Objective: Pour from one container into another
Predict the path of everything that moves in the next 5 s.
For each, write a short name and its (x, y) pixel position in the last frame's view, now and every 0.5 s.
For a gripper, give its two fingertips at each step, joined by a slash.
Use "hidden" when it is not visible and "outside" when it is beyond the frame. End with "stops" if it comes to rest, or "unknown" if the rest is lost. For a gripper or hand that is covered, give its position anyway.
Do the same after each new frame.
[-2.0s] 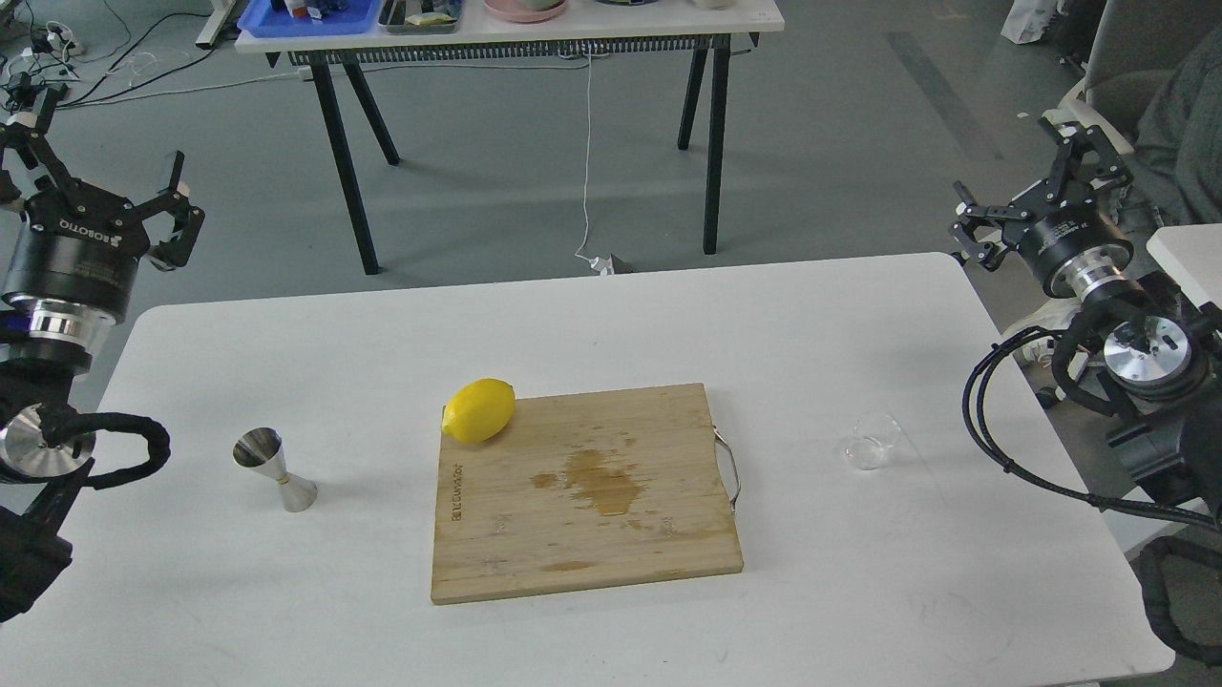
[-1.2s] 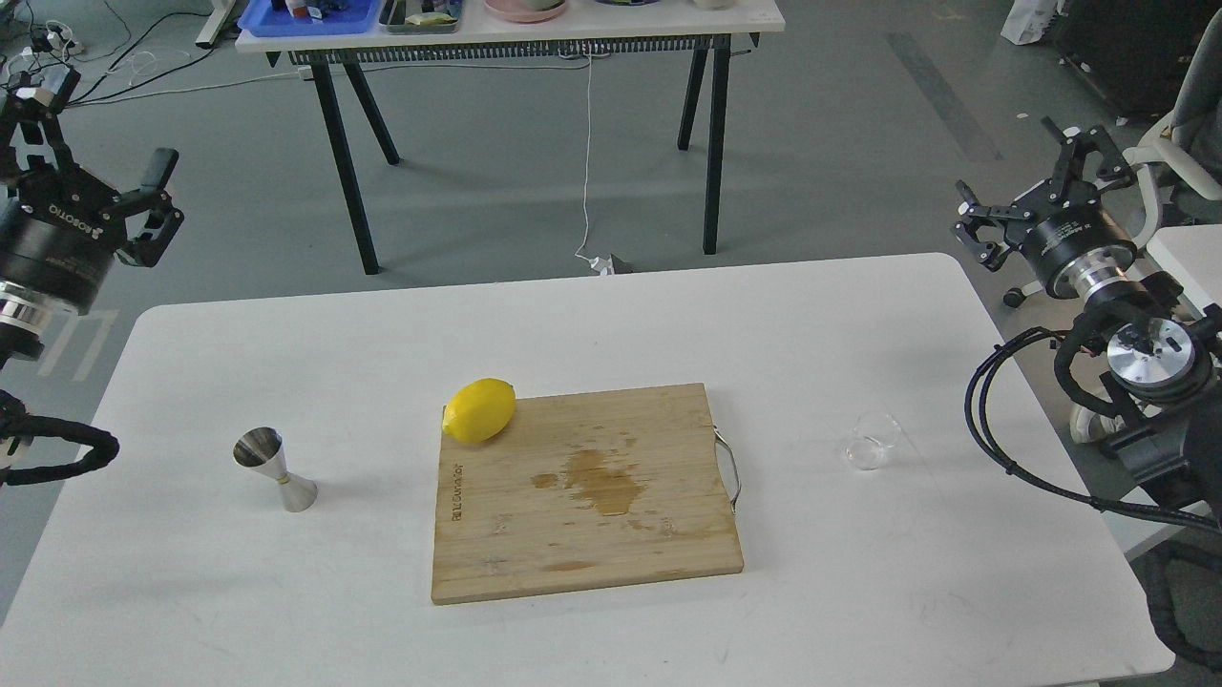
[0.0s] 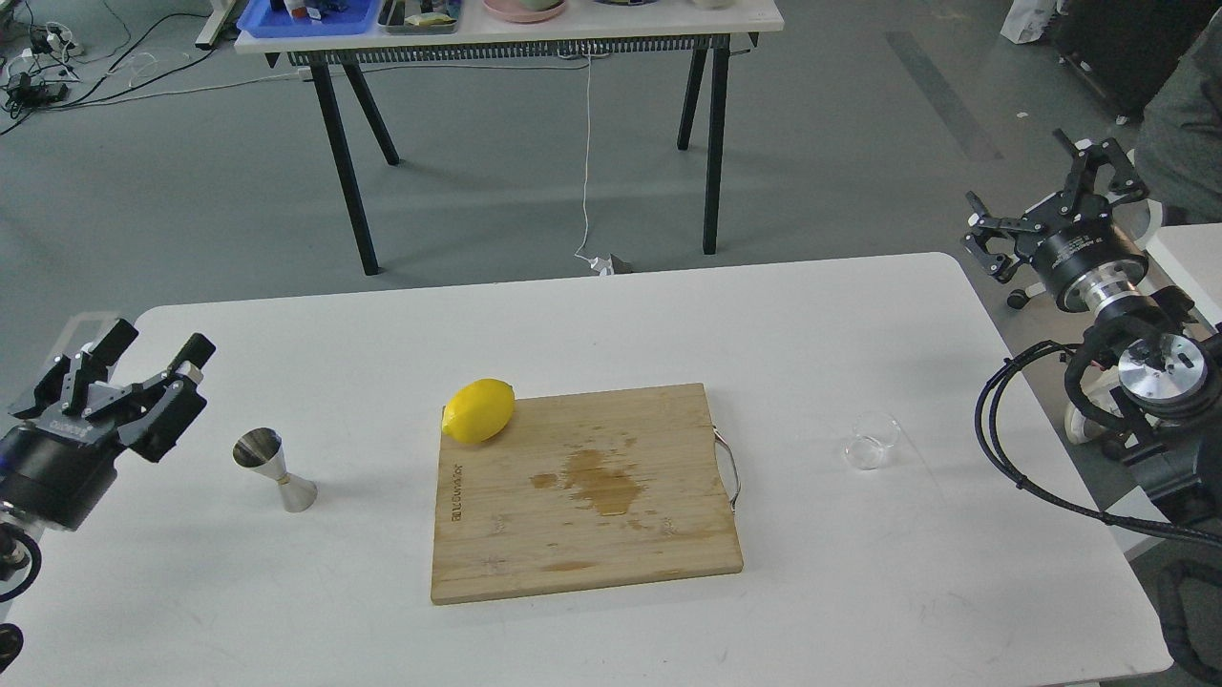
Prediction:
steel jigger: (277, 469) (277, 469) (277, 469) (277, 469) (278, 469) (279, 466) (292, 408) (347, 276) (594, 311) (571, 400) (571, 420)
robot's left gripper: (206, 362)/(132, 348) (218, 493)/(146, 484) (276, 509)/(207, 503) (292, 489)/(224, 485) (327, 479)/(263, 474) (331, 453)/(306, 451) (318, 442)/(313, 441) (391, 210)/(385, 208) (625, 318)/(620, 314) (594, 416)/(588, 412) (600, 435)/(585, 423)
robot's right gripper: (1047, 142)/(968, 196) (1052, 145)/(972, 199) (1053, 150)/(974, 205) (1056, 149)/(976, 203) (1066, 144)/(985, 199) (1077, 140)/(995, 195) stops

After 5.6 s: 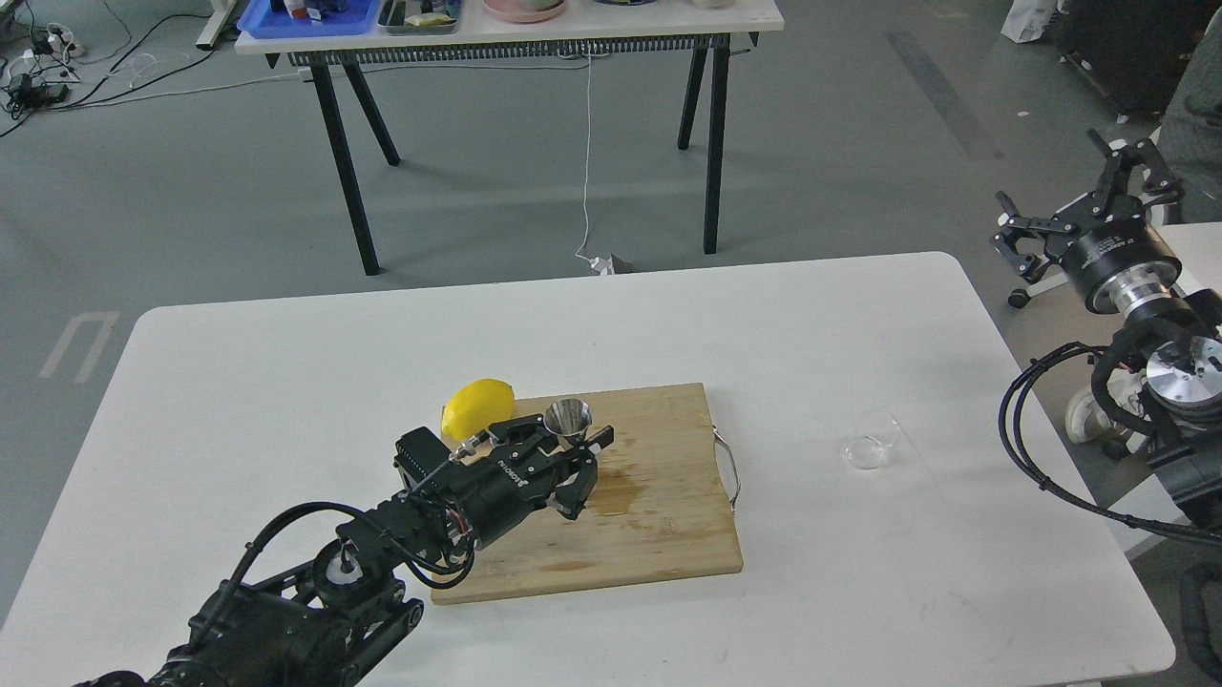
robot's left gripper: (602, 441)/(579, 422) (608, 466)/(559, 427) (607, 479)/(555, 437) (586, 500)/(533, 461) (467, 502)/(416, 463) (266, 367)/(227, 389) (182, 288)/(214, 356) (223, 306)/(254, 373) (234, 318)/(263, 384) (232, 328)/(259, 393) (256, 337)/(279, 400)
robot's right gripper: (1080, 142)/(997, 196) (1080, 143)/(997, 198) (1080, 144)/(998, 199) (1080, 146)/(997, 200) (1079, 147)/(997, 201) (1070, 148)/(987, 199) (1010, 86)/(917, 127) (972, 251)/(896, 273) (926, 363)/(863, 402) (933, 397)/(870, 431) (921, 417)/(859, 450)

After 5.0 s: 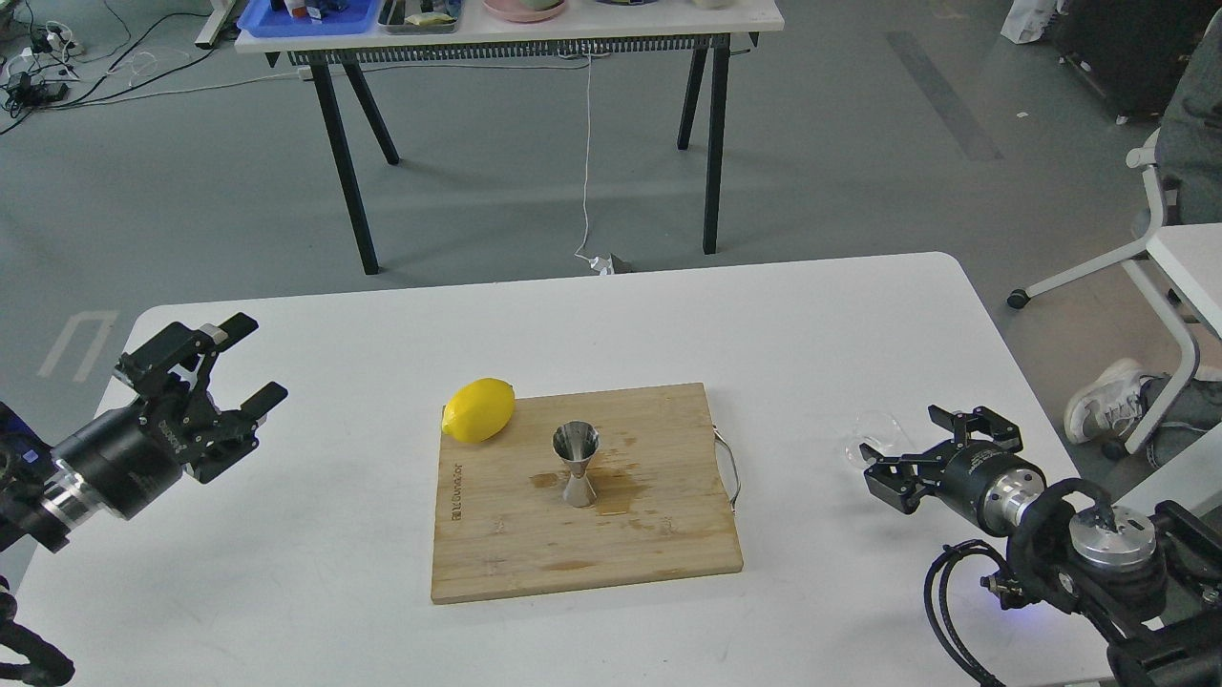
small clear glass cup: (873, 441) (873, 441) (873, 441) (873, 441) (871, 441) (856, 434) (812, 372) (652, 307) (598, 355) (591, 385) (586, 381)
robot's left gripper: (256, 337)/(279, 400) (257, 337)/(280, 401) (257, 338)/(280, 401) (256, 340)/(280, 403) (257, 340)/(280, 403) (257, 340)/(280, 403) (261, 342)/(285, 404) (264, 344)/(287, 407) (276, 355)/(298, 417) stops
robot's right gripper: (921, 417)/(859, 450) (907, 441)/(847, 474) (895, 437)/(836, 471) (888, 433)/(832, 464) (861, 435)/(834, 451) (846, 438)/(828, 450) (799, 336)/(782, 352) (630, 293)/(626, 318) (575, 347)/(581, 370) (574, 372)/(583, 392) (570, 363)/(580, 383)

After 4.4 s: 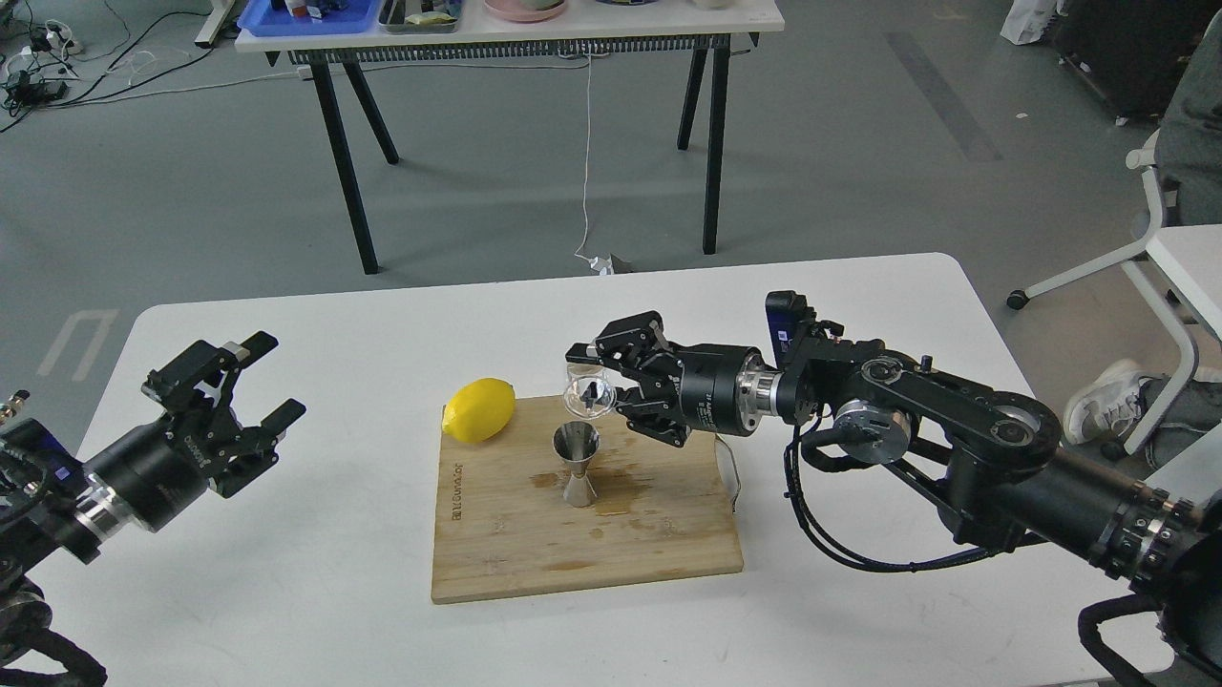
small clear glass cup: (592, 385) (586, 380) (582, 393) (582, 393) (579, 394) (559, 397) (556, 397) (557, 403) (556, 398) (554, 399) (562, 350)
robot's right gripper: (575, 372)/(583, 392) (569, 363)/(579, 382) (566, 374)/(577, 391) (566, 377)/(579, 393) (567, 376)/(582, 389) (542, 379)/(558, 392) (539, 377)/(557, 389) (540, 386)/(558, 396) (539, 378)/(557, 387) (539, 383)/(558, 390) (549, 328)/(557, 349)

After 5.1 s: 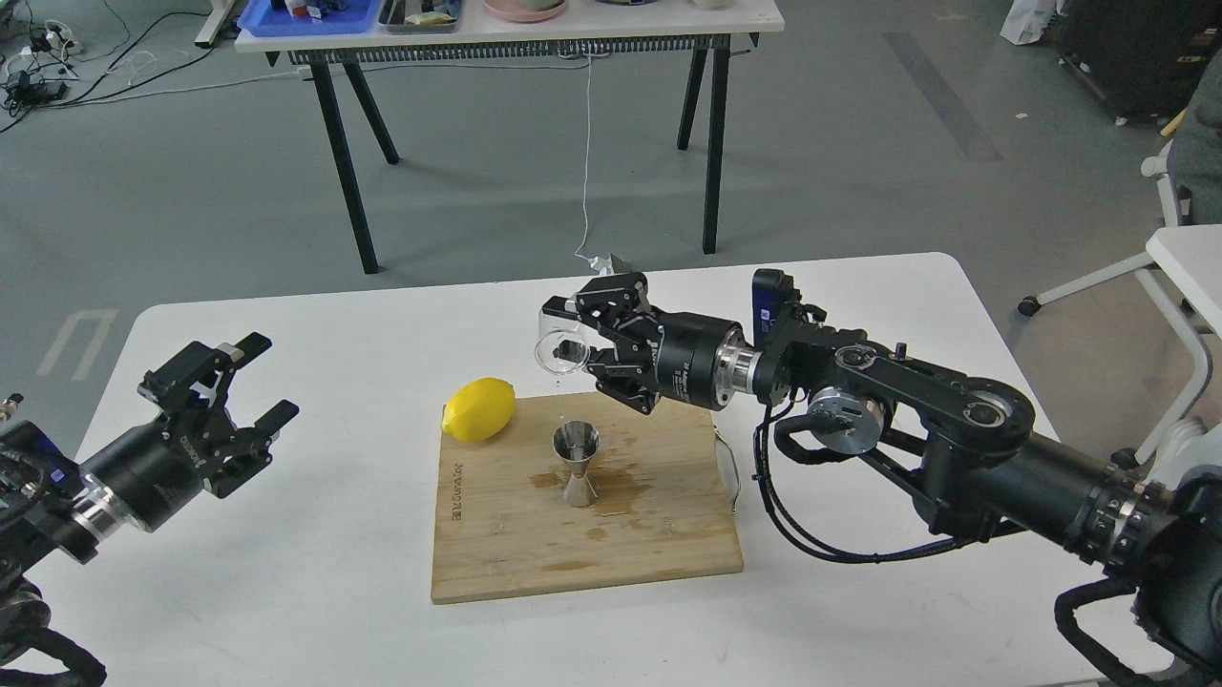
small clear glass cup: (563, 342) (718, 355) (911, 400) (972, 415) (936, 413) (915, 410) (906, 413) stops
robot's right gripper: (554, 318)/(557, 342) (747, 263)/(724, 274) (988, 376)/(965, 372) (966, 403)/(944, 400) (925, 408)/(898, 406) (916, 406)/(879, 406) (913, 405)/(869, 406) (915, 411)/(859, 414) stops

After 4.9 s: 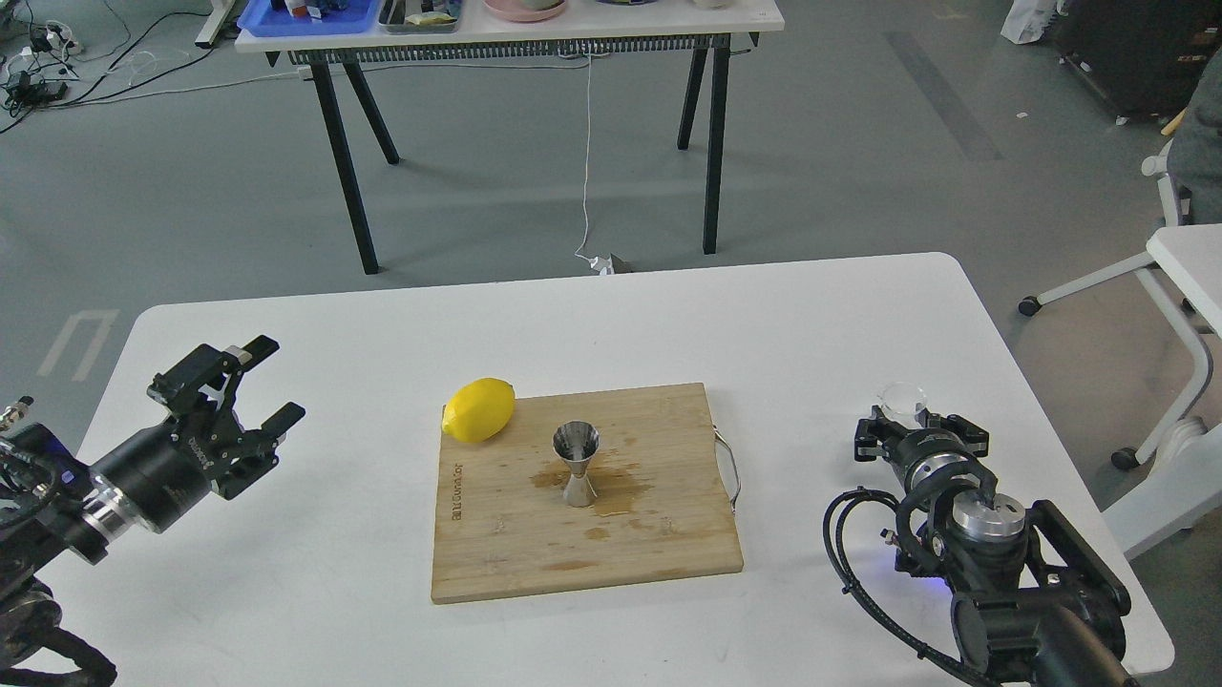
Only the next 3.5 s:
robot's left gripper: (277, 359)/(297, 420) (278, 360)/(298, 422) (278, 360)/(298, 422) (278, 361)/(298, 422) (277, 359)/(298, 421) (269, 338)/(293, 400) (227, 284)/(270, 349) (229, 289)/(271, 354)
robot's right gripper: (924, 410)/(853, 413) (921, 410)/(851, 414) (915, 410)/(845, 414) (912, 401)/(841, 405) (911, 344)/(837, 351) (995, 160)/(913, 207) (1014, 194)/(937, 248) (1033, 195)/(956, 250)

